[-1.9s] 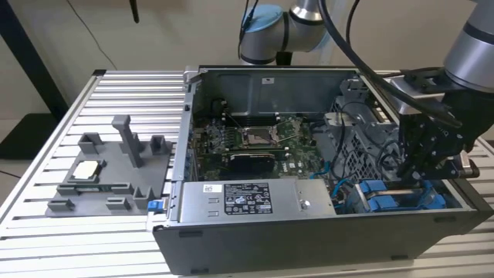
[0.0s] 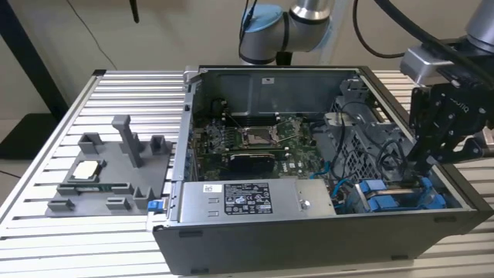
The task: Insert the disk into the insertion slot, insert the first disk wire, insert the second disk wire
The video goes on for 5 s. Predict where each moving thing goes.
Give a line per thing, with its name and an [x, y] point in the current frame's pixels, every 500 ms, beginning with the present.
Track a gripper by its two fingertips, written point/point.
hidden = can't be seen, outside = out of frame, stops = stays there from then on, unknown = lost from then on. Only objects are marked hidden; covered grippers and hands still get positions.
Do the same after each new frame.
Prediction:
gripper: [414, 160]/[421, 169] [415, 159]/[422, 167] [415, 159]/[422, 167] [416, 158]/[423, 167] [419, 158]/[426, 167] [424, 158]/[431, 166] [428, 158]/[435, 166] [429, 158]/[436, 166] [427, 155]/[434, 163] [427, 152]/[433, 161] [424, 148]/[429, 157]

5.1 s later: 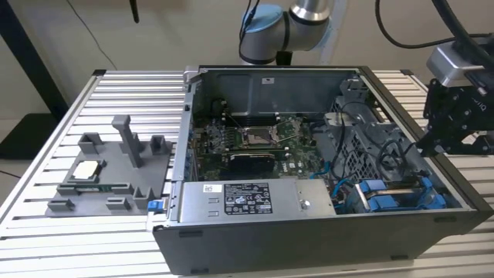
gripper: [423, 147]/[428, 156] [422, 145]/[424, 149] [423, 143]/[425, 146] [424, 139]/[425, 141] [425, 139]/[425, 139] [429, 143]/[432, 149] [428, 145]/[435, 156] [428, 150]/[435, 161] [430, 157]/[434, 163] [433, 153]/[435, 156] [428, 147]/[430, 150]

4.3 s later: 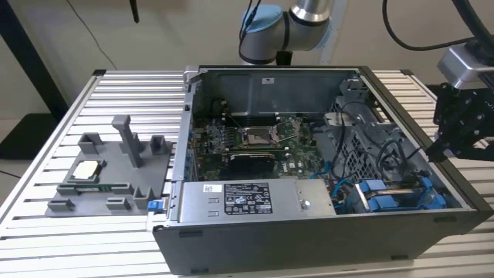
gripper: [433, 155]/[435, 158] [431, 148]/[433, 151] [423, 144]/[425, 147] [419, 142]/[420, 144] [421, 145]/[422, 146] [426, 145]/[430, 152] [429, 145]/[439, 162] [430, 153]/[440, 169] [430, 161]/[434, 168] [427, 161]/[429, 164] [429, 156]/[429, 156]

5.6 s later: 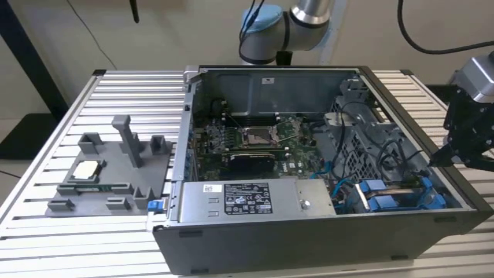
gripper: [440, 157]/[440, 158] [440, 159]/[442, 164] [440, 159]/[443, 164] [439, 158]/[442, 164] [435, 152]/[440, 161] [433, 145]/[436, 155] [432, 151]/[434, 155] [432, 149]/[433, 152] [433, 147]/[434, 150] [432, 144]/[435, 156] [431, 143]/[437, 162]

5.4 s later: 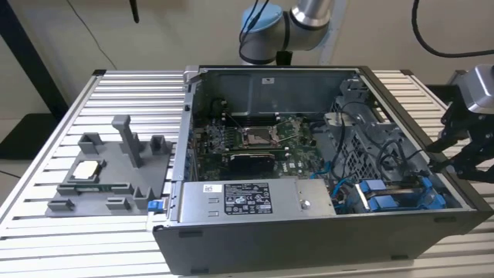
black disk wire with connector: [404, 158] [404, 157] [404, 156] [403, 154] [401, 151] [396, 146] [391, 141] [389, 142] [388, 145] stops
gripper: [432, 150]/[438, 169] [432, 149]/[434, 161] [433, 156]/[433, 160] [432, 154]/[433, 157] [428, 147]/[429, 150] [421, 141]/[421, 144] [411, 135]/[412, 139] [406, 134]/[407, 137] [407, 143]/[408, 147] [405, 147]/[406, 151] [398, 144]/[399, 148]

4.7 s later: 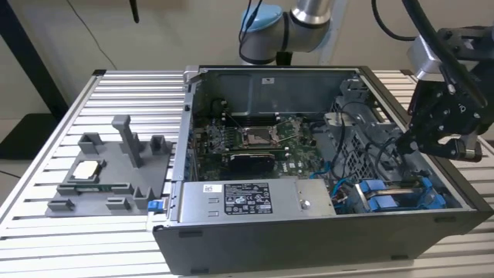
black disk wire with connector: [387, 148] [385, 148] [384, 149] [383, 151] [383, 153] [383, 155] [383, 157] [384, 158] stops
gripper: [403, 146]/[404, 149] [397, 146]/[398, 149] [394, 147]/[396, 151] [392, 150]/[393, 153] [391, 153]/[392, 156] [392, 157]/[393, 161] [392, 157]/[394, 161] [392, 160]/[393, 163] [391, 164]/[393, 167] [393, 168]/[394, 172] [394, 171]/[396, 175]

